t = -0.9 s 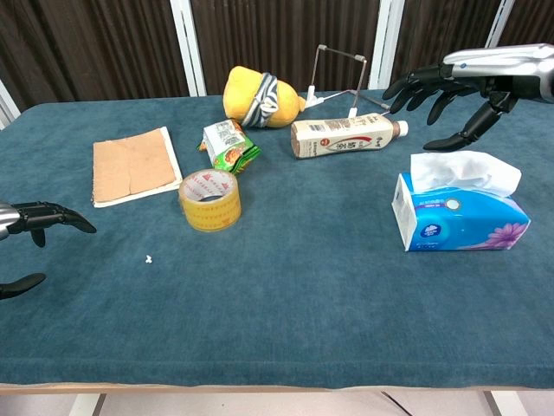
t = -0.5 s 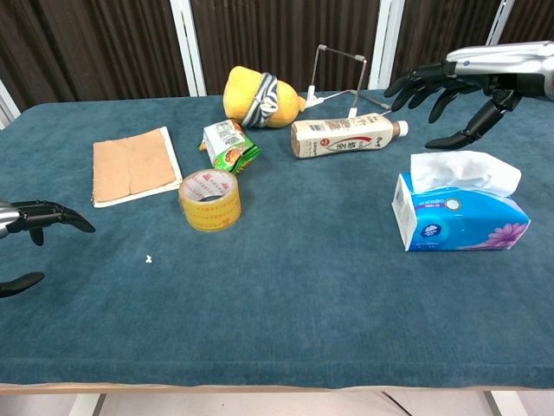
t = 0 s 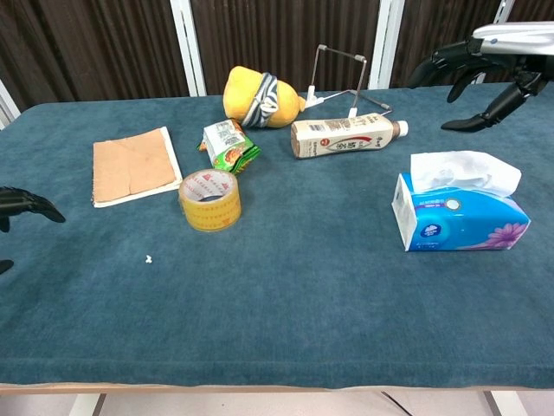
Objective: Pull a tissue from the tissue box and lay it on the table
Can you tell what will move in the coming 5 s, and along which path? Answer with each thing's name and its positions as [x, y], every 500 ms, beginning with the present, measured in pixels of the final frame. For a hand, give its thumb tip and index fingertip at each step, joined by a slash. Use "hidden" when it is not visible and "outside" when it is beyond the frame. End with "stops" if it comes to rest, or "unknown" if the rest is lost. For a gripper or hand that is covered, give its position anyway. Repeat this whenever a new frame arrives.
white tissue sheet: [463, 175] [463, 175] [463, 175] [463, 175] [461, 174] [458, 174] [457, 175] [464, 173] [475, 150] [505, 101] hidden
right robot hand: [442, 127]/[410, 87] [497, 116]/[475, 81] [525, 143]/[506, 109] [513, 166]/[496, 138] [506, 173]/[488, 147] [496, 180]/[479, 154] [489, 180]/[476, 160] [490, 162]/[483, 154] [504, 115]/[498, 108] outside outside

